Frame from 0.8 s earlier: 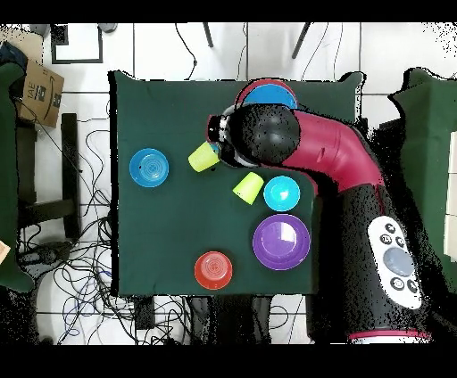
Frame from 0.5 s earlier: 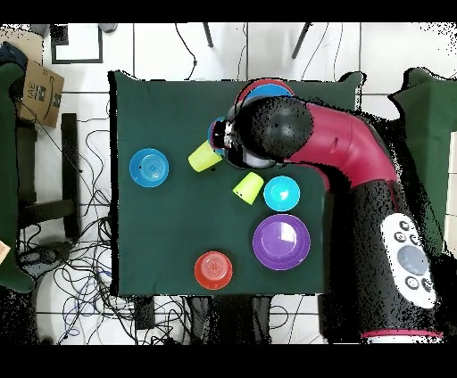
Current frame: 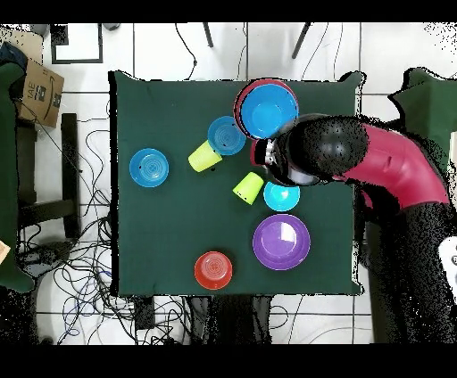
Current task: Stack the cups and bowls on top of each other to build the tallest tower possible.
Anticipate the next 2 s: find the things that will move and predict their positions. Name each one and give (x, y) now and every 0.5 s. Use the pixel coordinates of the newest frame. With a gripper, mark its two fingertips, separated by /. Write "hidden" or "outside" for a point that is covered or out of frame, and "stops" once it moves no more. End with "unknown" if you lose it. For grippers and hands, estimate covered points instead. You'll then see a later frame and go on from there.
gripper: (260, 154)/(276, 156) (281, 169)/(298, 169) (283, 179)/(299, 176) (277, 180)/(292, 174) (267, 169)/(281, 162)

